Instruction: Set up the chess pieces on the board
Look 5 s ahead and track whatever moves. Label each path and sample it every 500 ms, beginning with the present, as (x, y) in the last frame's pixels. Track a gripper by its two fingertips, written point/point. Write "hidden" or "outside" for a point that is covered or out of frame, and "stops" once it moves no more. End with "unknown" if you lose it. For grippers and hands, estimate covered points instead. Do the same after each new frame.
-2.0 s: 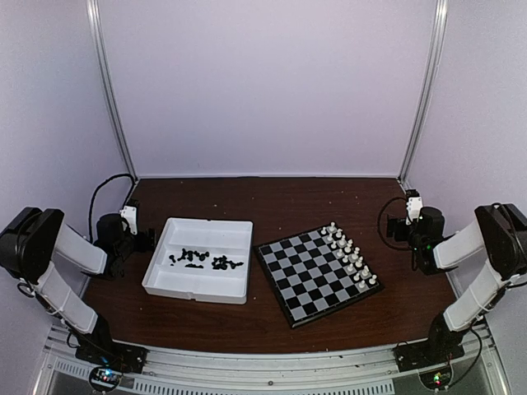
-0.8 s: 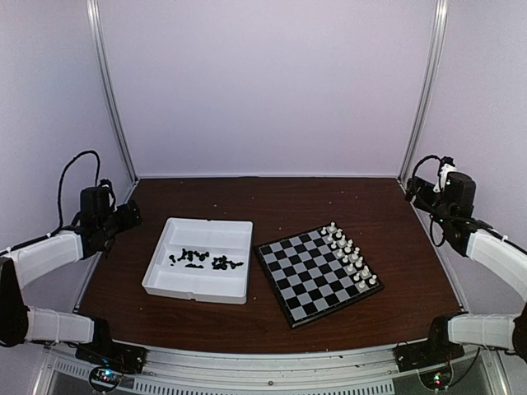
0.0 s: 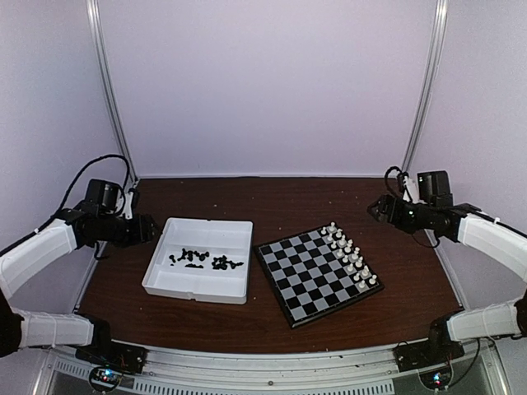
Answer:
left gripper: (157, 235)/(157, 225) (176, 253)/(178, 246) (178, 253)/(180, 247) (182, 252)/(186, 246) (182, 250)/(186, 244) (178, 251)/(183, 244) (180, 256)/(185, 250) (181, 257)/(187, 251) (182, 255)/(187, 250) (182, 250)/(185, 247) (197, 248)/(201, 245)
right gripper: (372, 217)/(368, 207) (358, 225)/(352, 215) (368, 226)/(361, 212) stops

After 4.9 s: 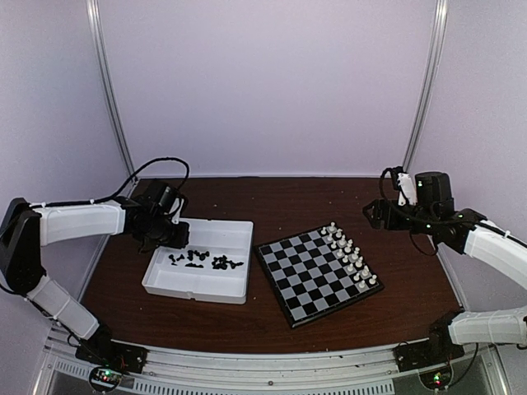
left gripper: (183, 248)/(186, 244) (238, 249)/(241, 246) (270, 255)/(275, 251) (272, 255)/(277, 250) (273, 254)/(279, 249) (274, 253)/(281, 248) (239, 257)/(246, 251) (203, 260)/(209, 255) stops

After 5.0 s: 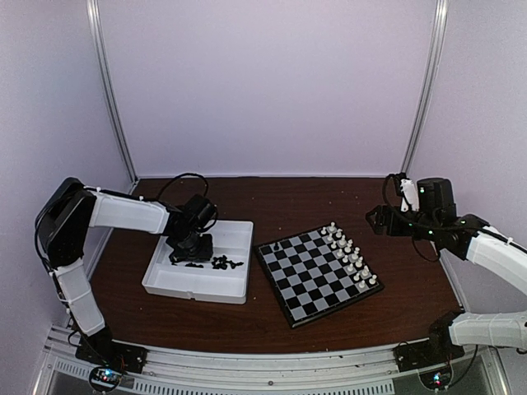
black chess pawn: hidden hidden hidden hidden hidden hidden (236, 255) (261, 295) (277, 316) (275, 317) (272, 318)
left gripper: (199, 261)/(207, 257) (198, 260)/(206, 256) (196, 260)/(202, 256) (194, 259)/(199, 256) (205, 258)/(208, 254) (223, 260)/(226, 256) (236, 259)/(238, 255) (246, 267)/(249, 262) (254, 285)/(258, 279) (256, 305)/(263, 299) (261, 312)/(269, 307)
right gripper: (374, 232)/(366, 216) (374, 232)/(366, 216) (374, 232)/(366, 216) (374, 232)/(366, 216) (361, 235)/(351, 224) (334, 239)/(324, 229) (313, 245)/(301, 233) (301, 248)/(287, 237) (299, 256)/(286, 247) (301, 277)/(295, 271) (309, 280)/(301, 272)

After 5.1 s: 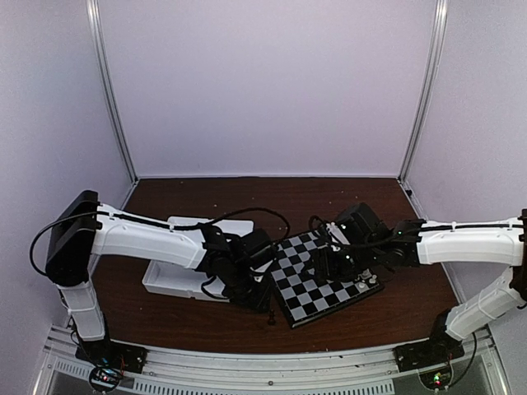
black chess pawn: (271, 318) (271, 318) (270, 319) (263, 318) (251, 316) hidden hidden hidden hidden (292, 286) (291, 287)
left gripper: (262, 313)/(270, 308) (265, 317)/(272, 312) (268, 321)/(275, 316) (262, 320)/(269, 317) (252, 318)/(258, 316) (252, 307)/(256, 304) (264, 292)/(267, 289) (283, 285)/(286, 280) (288, 285)/(292, 280) (292, 289)/(295, 284) (291, 294)/(294, 285)
right gripper: (310, 280)/(302, 271) (313, 279)/(305, 270) (316, 278)/(307, 269) (318, 279)/(309, 269) (319, 279)/(310, 270) (319, 277)/(310, 270) (319, 272)/(310, 265) (321, 267)/(312, 260) (322, 272)/(313, 264) (316, 276)/(308, 268) (315, 277)/(306, 270)

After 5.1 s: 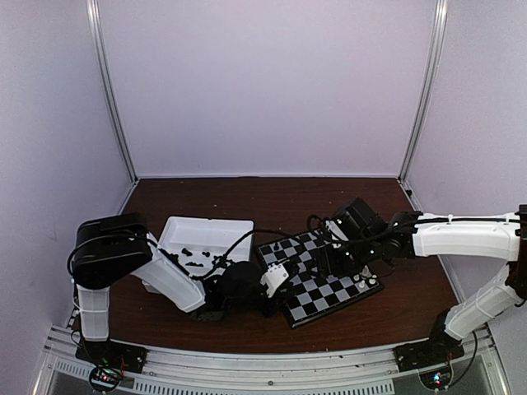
left gripper: (291, 295)/(293, 286) (266, 295)/(270, 283) (228, 287)/(238, 271) (214, 285)/(225, 266) (205, 283)/(215, 263) (197, 282)/(207, 261) stops
right gripper: (315, 277)/(306, 270) (314, 279)/(306, 271) (299, 277)/(290, 270) (294, 281)/(286, 274) (293, 286)/(285, 278) (291, 290)/(285, 282) (289, 287)/(285, 282) (286, 282)/(281, 277) (285, 285)/(280, 280) (285, 286)/(278, 279) (287, 274)/(278, 266)

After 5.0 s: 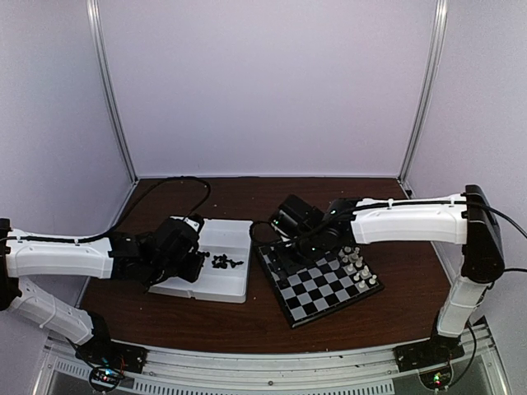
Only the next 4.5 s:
left gripper: (194, 281)/(204, 259) (194, 274)/(204, 254) (195, 266)/(203, 249) (197, 260)/(207, 249) (199, 254)/(211, 249) (202, 255)/(214, 250) (204, 255)/(216, 249) (202, 256)/(214, 249) (199, 257)/(210, 252) (197, 258)/(208, 253)
right gripper: (287, 273)/(278, 265) (292, 269)/(284, 260) (297, 265)/(290, 254) (302, 263)/(293, 251) (306, 263)/(296, 248) (308, 262)/(299, 248) stops

